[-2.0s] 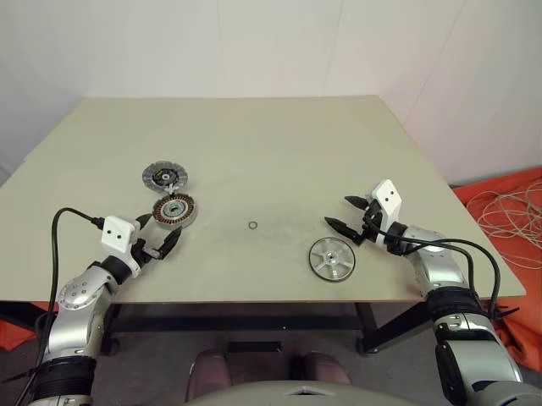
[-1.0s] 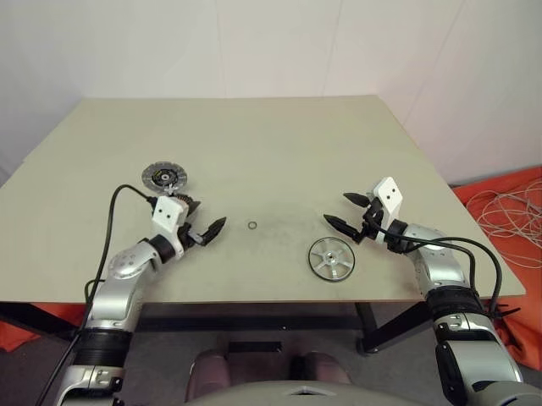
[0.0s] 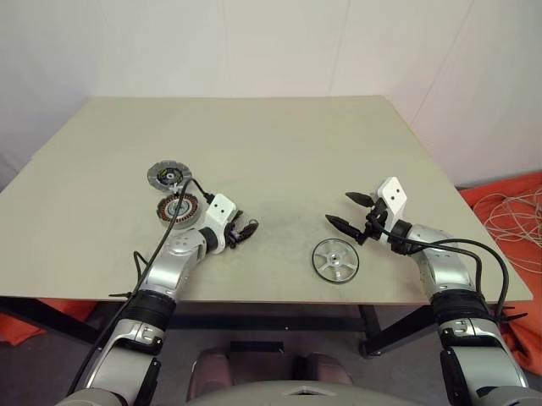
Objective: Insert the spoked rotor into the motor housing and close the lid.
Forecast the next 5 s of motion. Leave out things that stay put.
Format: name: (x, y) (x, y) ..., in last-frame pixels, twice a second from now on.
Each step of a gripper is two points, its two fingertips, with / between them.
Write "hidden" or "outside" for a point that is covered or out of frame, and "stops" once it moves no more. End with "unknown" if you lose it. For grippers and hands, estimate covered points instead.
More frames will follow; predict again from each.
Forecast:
small metal ring: (253, 225) (252, 222) (218, 239) (199, 243) (192, 242) stops
left gripper: (243, 211)/(258, 223) (251, 218)/(256, 222) (216, 236)/(221, 239) (198, 240)/(203, 243) (187, 230)/(197, 242) (179, 217)/(199, 245) (179, 203)/(188, 236) (181, 201)/(177, 238) (180, 202)/(170, 243) (182, 203)/(172, 242) (185, 205)/(177, 234)
right gripper: (346, 193)/(325, 215) (345, 192)/(325, 214) (344, 195)/(324, 217) (342, 196)/(324, 217) (342, 195)/(323, 217) (341, 194)/(323, 216) (336, 192)/(318, 216) (326, 194)/(314, 224) (320, 195)/(309, 227) stops

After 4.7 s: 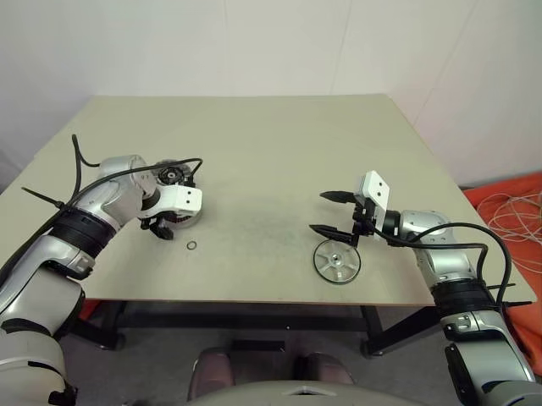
motor housing with copper coils: (180, 211) (185, 210) (190, 209) (214, 211) (240, 220) (247, 223) (248, 222) (248, 223) (249, 229) (250, 233) (250, 233)
round grey motor lid: (172, 175) (175, 176) (179, 176) (205, 176) (236, 183) (245, 187) (249, 185) (250, 187) (253, 195) (255, 200) (255, 200)
left gripper: (182, 204)/(173, 238) (187, 206)/(179, 231) (191, 208)/(185, 224) (214, 211)/(209, 223) (238, 219)/(233, 231) (246, 220)/(237, 242) (251, 217)/(234, 253) (251, 222)/(233, 258) (245, 233)/(233, 257) (243, 240)/(236, 257) (246, 238)/(241, 252)

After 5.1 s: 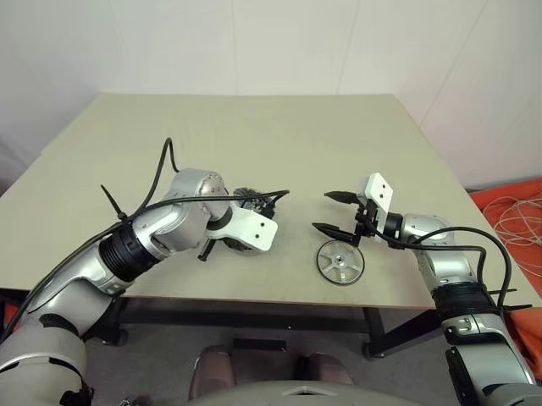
small metal ring: hidden (196, 244) (194, 244) (193, 245) (192, 245) (192, 243) (197, 246) (216, 242) (235, 228) (240, 224) (247, 227)
left gripper: (246, 238)/(242, 250) (245, 227)/(233, 267) (217, 228)/(219, 260) (189, 229)/(204, 252) (179, 232)/(201, 249) (186, 236)/(198, 245) (196, 242)/(202, 247) (215, 238)/(220, 244) (234, 223)/(238, 230) (239, 219)/(243, 226) (247, 221)/(251, 229)
right gripper: (324, 194)/(312, 223) (325, 196)/(313, 226) (325, 197)/(314, 229) (324, 198)/(316, 233) (321, 201)/(316, 237) (319, 201)/(314, 237) (318, 201)/(313, 236) stops

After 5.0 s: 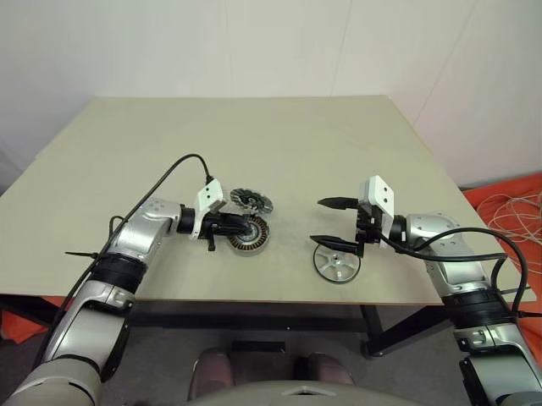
left gripper: (247, 221)/(251, 229) (248, 220)/(252, 232) (244, 209)/(251, 229) (218, 197)/(232, 221) (186, 206)/(205, 226) (184, 204)/(204, 224) (182, 203)/(204, 222) (182, 202)/(204, 221) (181, 200)/(203, 219) (181, 200)/(203, 218) (184, 196)/(206, 215)
right gripper: (317, 202)/(309, 237) (316, 202)/(308, 237) (315, 202)/(307, 236) (307, 204)/(298, 236) (281, 216)/(273, 240) (253, 214)/(249, 225) (243, 218)/(241, 223) (243, 223)/(242, 228) (239, 205)/(236, 209) (243, 225)/(240, 230) (259, 223)/(257, 228)

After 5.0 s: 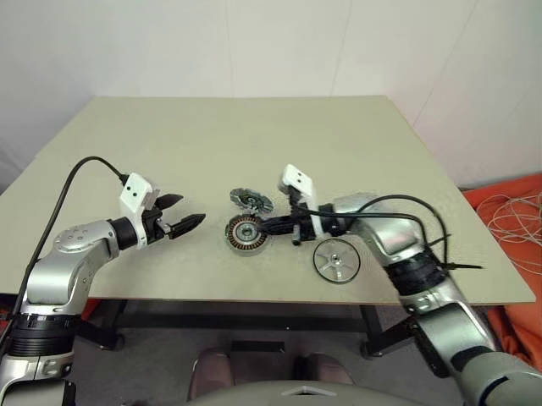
silver spoked rotor: (337, 261) (337, 261) (337, 261) (330, 258) (297, 244) (263, 231) (239, 222) (243, 219) (243, 222) (243, 226) (245, 228)
left gripper: (184, 196)/(206, 215) (185, 205)/(205, 225) (186, 213)/(205, 234) (185, 219)/(205, 240) (181, 216)/(200, 237) (176, 213)/(196, 234) (174, 210)/(194, 232) (174, 209)/(194, 231) stops
right gripper: (259, 223)/(257, 228) (295, 232)/(293, 236) (331, 240)/(329, 244) (343, 246)/(340, 249) (308, 236)/(306, 236) (274, 225)/(271, 223) (250, 220)/(247, 216) (253, 217)/(250, 213) (253, 220)/(250, 216) (253, 223)/(249, 220) (261, 225)/(249, 211)

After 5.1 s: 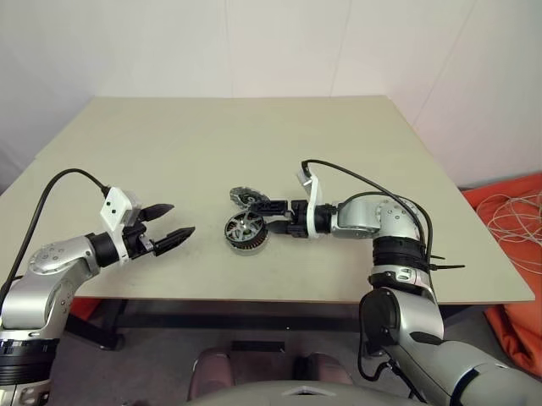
left gripper: (174, 206)/(196, 228) (179, 203)/(200, 225) (174, 214)/(196, 235) (173, 214)/(194, 236) (172, 215)/(193, 236) stops
right gripper: (264, 226)/(248, 208) (279, 216)/(276, 217) (248, 233)/(245, 242) (245, 230)/(242, 236) (242, 226)/(239, 230) (255, 221)/(251, 229) (278, 214)/(271, 226) (287, 220)/(283, 229) (285, 219)/(288, 249) (258, 223)/(280, 258) (256, 226)/(276, 256)

